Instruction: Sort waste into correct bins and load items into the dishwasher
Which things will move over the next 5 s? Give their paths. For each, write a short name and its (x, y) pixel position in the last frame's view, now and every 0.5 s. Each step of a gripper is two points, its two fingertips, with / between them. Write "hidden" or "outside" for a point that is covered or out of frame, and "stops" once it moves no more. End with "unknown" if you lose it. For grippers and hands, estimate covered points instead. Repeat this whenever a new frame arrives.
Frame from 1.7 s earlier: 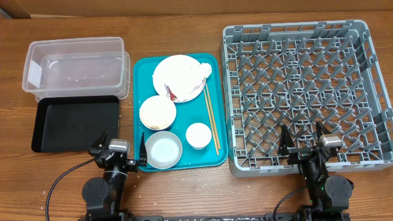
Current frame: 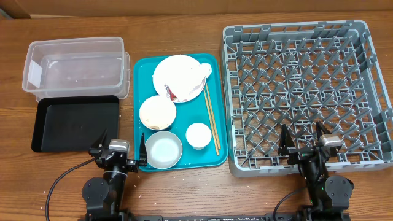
crumpled white napkin: (187, 77) (187, 77) (187, 77) (187, 77) (187, 77) (187, 77) (181, 75) (150, 68) (118, 61) (100, 60) (101, 68)
small red wrapper: (170, 93) (170, 93) (170, 93) (170, 93) (170, 93) (170, 93) (166, 90) (143, 78) (120, 66) (107, 59) hidden
robot's left gripper: (108, 130)/(142, 134) (107, 130)/(141, 133) (106, 130)/(140, 133) (109, 120)/(144, 127) (123, 73)/(155, 86) (179, 47)/(201, 66) (176, 69)/(195, 84) (185, 80)/(185, 80) (133, 41)/(134, 41) (96, 69)/(109, 65) (90, 49)/(114, 41)
robot's right gripper: (284, 125)/(317, 122) (285, 125)/(317, 122) (284, 124)/(317, 121) (289, 123)/(324, 116) (292, 100)/(328, 96) (280, 96)/(311, 94) (278, 97)/(308, 96) stops

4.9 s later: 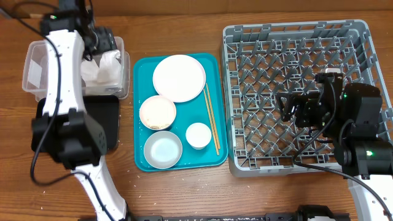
white cup: (198, 136) (198, 136) (198, 136) (198, 136) (198, 136) (198, 136) (199, 134) (198, 115) (195, 92) (198, 85) (202, 84)
robot's left gripper: (90, 53)/(113, 45) (125, 62)/(150, 61) (148, 81)/(172, 81) (160, 98)/(182, 100) (170, 110)/(191, 114) (182, 118)/(201, 127) (189, 130)/(189, 130) (191, 107)/(191, 108) (178, 89)/(178, 89) (186, 87)/(186, 87) (190, 88)/(190, 88)
robot's right gripper: (278, 96)/(308, 95) (275, 97)/(304, 95) (275, 98)/(304, 96) (275, 98)/(304, 96) (275, 98)/(304, 96) (275, 98)/(304, 96) (275, 98)/(304, 96) (270, 99)/(297, 97) (264, 100)/(288, 96) (261, 100)/(282, 95) (253, 83)/(265, 72)

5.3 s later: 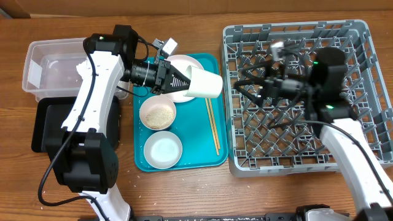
white cup: (204, 83) (208, 83) (212, 82) (216, 77) (239, 87) (256, 125) (256, 148) (248, 154) stops
robot's left gripper: (193, 84)/(193, 84) (200, 86)/(200, 86) (203, 85)/(203, 85) (202, 83)/(206, 80) (184, 70)/(192, 70) (162, 72)/(177, 73) (157, 73)/(173, 75) (149, 67)/(167, 68) (159, 94)/(179, 95) (171, 105)/(182, 103) (171, 108)/(182, 106)
robot's right gripper: (231, 85)/(237, 70) (215, 87)/(218, 70) (212, 88)/(214, 74) (211, 85)/(213, 75) (241, 80)/(251, 82) (253, 137)/(274, 142) (249, 145)/(270, 150) (246, 120)/(274, 127) (273, 92)/(303, 103) stops

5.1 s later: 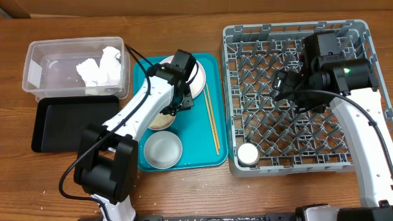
pink bowl: (158, 112) (158, 112) (159, 110) (133, 98) (112, 104) (100, 105) (89, 101) (94, 103) (130, 107) (151, 111) (153, 113)
rice leftovers: (158, 117) (159, 116) (160, 114) (134, 100) hidden hidden (93, 126) stops
robot's left gripper: (171, 109)/(182, 106) (175, 114)/(178, 113) (176, 111)/(176, 111) (162, 86)/(162, 86) (116, 93)/(116, 93) (96, 103)/(96, 103) (79, 95)/(79, 95) (80, 98)/(80, 98) (145, 94)/(145, 94) (167, 112)/(167, 112) (157, 99)/(176, 100)
robot's right gripper: (272, 92)/(303, 101) (272, 92)/(303, 101) (272, 92)/(303, 101) (272, 91)/(302, 99) (272, 91)/(302, 99) (272, 91)/(302, 100) (272, 92)/(302, 100) (272, 92)/(302, 100) (272, 91)/(302, 100) (271, 90)/(301, 98) (258, 80)/(285, 87)

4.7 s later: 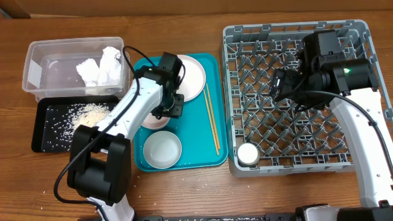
pink bowl: (153, 113) (153, 113) (153, 113) hidden hidden hidden hidden (262, 39) (248, 50) (244, 59) (242, 58)
robot's left gripper: (164, 113)/(176, 114) (140, 81)/(163, 79) (90, 75)/(121, 65) stops
robot's right gripper: (271, 90)/(301, 98) (228, 72)/(252, 75) (168, 96)/(187, 96) (168, 120)/(175, 119) (193, 91)/(193, 91) (272, 30)/(272, 30) (279, 31)/(279, 31) (275, 38)/(276, 37) (245, 53)/(254, 44) (216, 74)/(236, 61) (181, 128)/(197, 122)

